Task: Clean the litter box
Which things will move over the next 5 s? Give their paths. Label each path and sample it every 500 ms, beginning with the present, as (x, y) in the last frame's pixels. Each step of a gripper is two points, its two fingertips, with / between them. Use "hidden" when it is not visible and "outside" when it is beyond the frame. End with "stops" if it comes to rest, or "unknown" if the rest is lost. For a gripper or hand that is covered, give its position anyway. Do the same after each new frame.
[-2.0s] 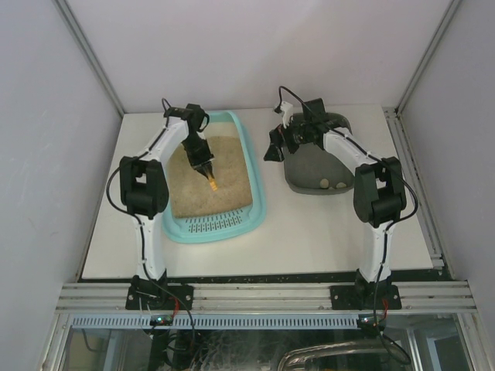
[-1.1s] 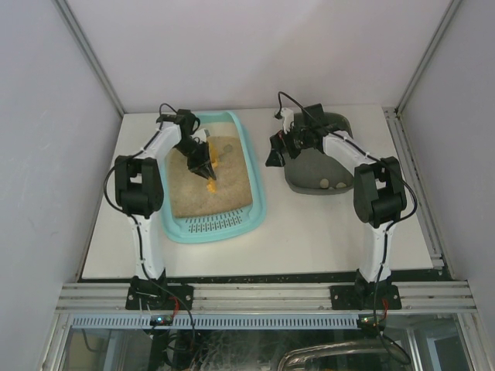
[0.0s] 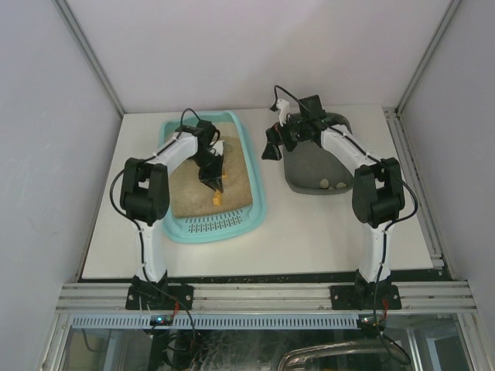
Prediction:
yellow slotted litter scoop: (218, 174) (223, 171) (224, 166) (219, 156) (210, 157) (194, 162) (191, 163) (194, 151) (216, 139) (255, 142) (291, 154)
gray litter clump: (227, 148) (230, 146) (230, 146) (224, 145) (213, 147) (197, 154) (196, 158) (192, 153) (218, 137) hidden hidden
robot's left gripper: (221, 193)/(221, 192) (227, 189)/(227, 189) (228, 188)/(228, 188) (226, 178)/(226, 178) (220, 181)/(220, 181) (214, 182)/(214, 182) (217, 183)/(217, 183) (213, 174)/(213, 174) (223, 170)/(223, 170) (277, 154)/(277, 154) (294, 170)/(294, 170)
robot's right gripper: (262, 158)/(274, 145) (262, 164)/(274, 152) (263, 170)/(275, 157) (264, 170)/(276, 158) (268, 168)/(279, 156) (273, 163)/(284, 152) (293, 176)/(307, 162) (317, 206)/(335, 195) (322, 200)/(341, 187) (325, 197)/(344, 185) (325, 192)/(344, 178)

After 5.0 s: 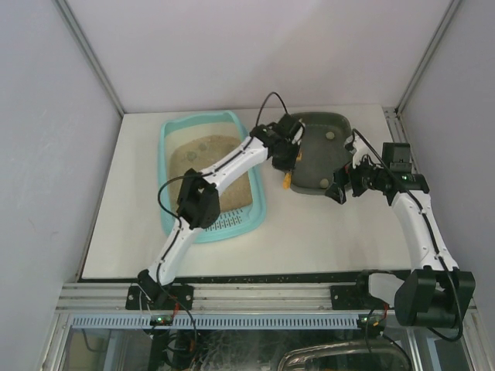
yellow slotted litter scoop: (294, 155) (300, 159) (225, 128) (205, 146) (212, 152) (218, 149) (219, 153) (222, 157) (230, 159) (229, 162) (218, 151)
robot's left gripper: (292, 173)/(292, 173) (293, 185)/(293, 185) (210, 135)/(210, 135) (212, 175)/(212, 175) (216, 173)/(216, 173) (222, 167)/(222, 167) (218, 175)/(218, 175) (226, 173)/(226, 173) (234, 177)/(234, 177) (234, 184)/(234, 184) (224, 175)/(224, 175)
robot's right gripper: (325, 192)/(344, 178) (325, 192)/(343, 178) (323, 193)/(341, 177) (299, 155)/(313, 134) (269, 148)/(280, 131) (269, 155)/(273, 134) (265, 165)/(266, 143) (262, 167)/(263, 146) (262, 169)/(262, 148) (262, 171)/(262, 150) (265, 178)/(266, 158)

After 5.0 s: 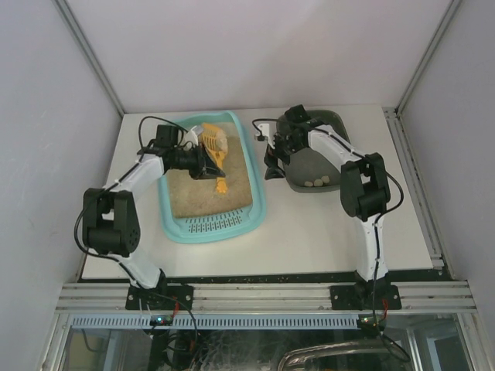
yellow slotted litter scoop: (217, 150) (201, 156) (186, 158) (177, 155) (188, 150) (200, 148) (211, 148) (209, 142) (260, 138) (289, 152) (301, 165)
gray litter clump: (221, 140) (205, 146) (191, 151) (181, 149) (192, 145) (200, 144) (207, 144) (211, 141) (263, 135) hidden hidden
robot's left gripper: (224, 175)/(224, 175) (222, 187)/(222, 187) (212, 183)/(212, 183) (206, 173)/(206, 173) (214, 171)/(214, 171) (221, 166)/(221, 166) (219, 162)/(219, 162) (231, 166)/(231, 166) (268, 165)/(268, 165) (308, 174)/(308, 174) (295, 191)/(295, 191)
robot's right gripper: (266, 178)/(266, 158) (268, 179)/(269, 158) (287, 193)/(294, 176) (307, 202)/(320, 190) (312, 204)/(326, 195) (313, 204)/(328, 195) (314, 204)/(330, 194) (317, 203)/(332, 193) (338, 183)/(359, 177) (341, 178)/(361, 172) (336, 180)/(355, 172)

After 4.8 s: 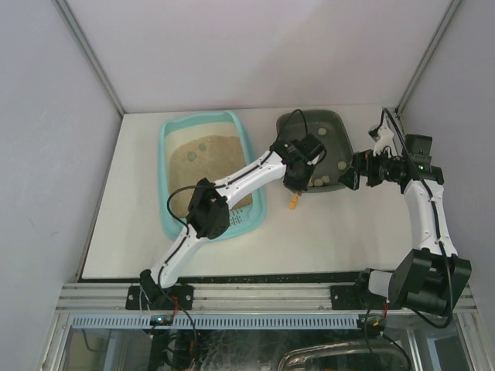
yellow slotted litter scoop: (302, 169) (299, 157) (302, 154) (220, 131) (206, 155) (198, 171) (199, 162) (203, 163) (214, 160) (219, 169) (227, 169)
gray litter clump: (191, 155) (191, 155) (191, 155) (191, 155) hidden hidden hidden hidden hidden hidden (234, 163)
robot's left gripper: (299, 193)/(299, 193) (284, 182)/(284, 183) (285, 180)/(285, 180) (229, 149)/(229, 149) (221, 174)/(221, 174) (212, 182)/(212, 182) (213, 172)/(213, 172) (216, 174)/(216, 174) (226, 172)/(226, 172) (229, 188)/(229, 188) (234, 192)/(234, 192)
robot's right gripper: (337, 179)/(357, 172) (335, 180)/(354, 172) (334, 181)/(353, 172) (321, 188)/(336, 177) (312, 197)/(324, 185) stops

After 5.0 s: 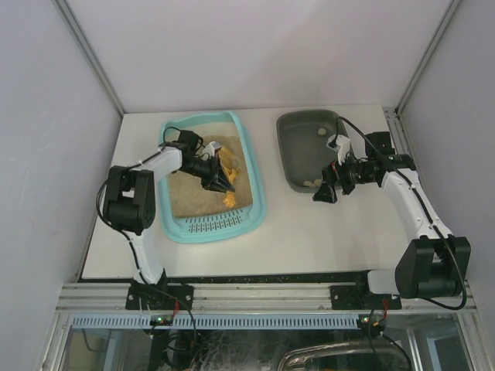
yellow slotted litter scoop: (227, 169) (219, 158) (204, 157) (194, 152) (209, 146) (215, 135) (258, 126) (303, 145) (302, 157) (231, 142) (215, 166)
gray litter clump: (234, 163) (227, 150) (211, 149) (199, 149) (215, 142) (219, 131) (260, 121) hidden (309, 178) stops
robot's left gripper: (234, 191)/(234, 191) (227, 183)/(227, 183) (214, 187)/(214, 187) (222, 177)/(222, 177) (231, 172)/(231, 172) (232, 162)/(232, 162) (267, 151)/(268, 151) (305, 169)/(305, 169) (290, 179)/(290, 179) (235, 162)/(235, 162) (223, 184)/(223, 184)
robot's right gripper: (313, 198)/(327, 185) (315, 195)/(329, 182) (314, 195)/(329, 181) (316, 194)/(331, 181) (317, 193)/(333, 181) (316, 193)/(331, 181) (329, 188)/(346, 175) (336, 185)/(353, 172) (335, 185)/(352, 171) (330, 187)/(346, 173) (324, 192)/(340, 176)

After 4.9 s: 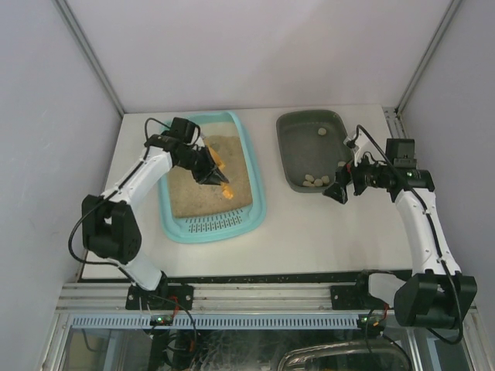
yellow slotted litter scoop: (217, 165) (207, 170) (203, 167) (211, 162) (216, 159) (227, 156) (226, 159) (220, 159) (206, 157) (185, 157) (183, 148)
gray litter clump: (214, 147) (214, 147) (214, 147) (214, 147) (219, 145) hidden hidden (224, 146) (210, 152) (189, 150) (189, 144)
robot's left gripper: (226, 182)/(226, 182) (216, 185)/(216, 185) (210, 182)/(210, 182) (216, 175)/(216, 175) (221, 172)/(221, 172) (232, 174)/(232, 174) (231, 181)/(231, 181) (228, 186)/(228, 186) (224, 186)/(224, 186) (214, 178)/(214, 178) (209, 168)/(209, 168)
robot's right gripper: (324, 191)/(340, 175) (298, 183)/(311, 164) (276, 151)/(287, 136) (260, 161)/(271, 148) (255, 166)/(263, 156) (254, 167)/(262, 157) (255, 167)/(263, 158) (257, 167)/(265, 160) (265, 173)/(273, 164) (289, 196)/(303, 186) (326, 197)/(346, 192)

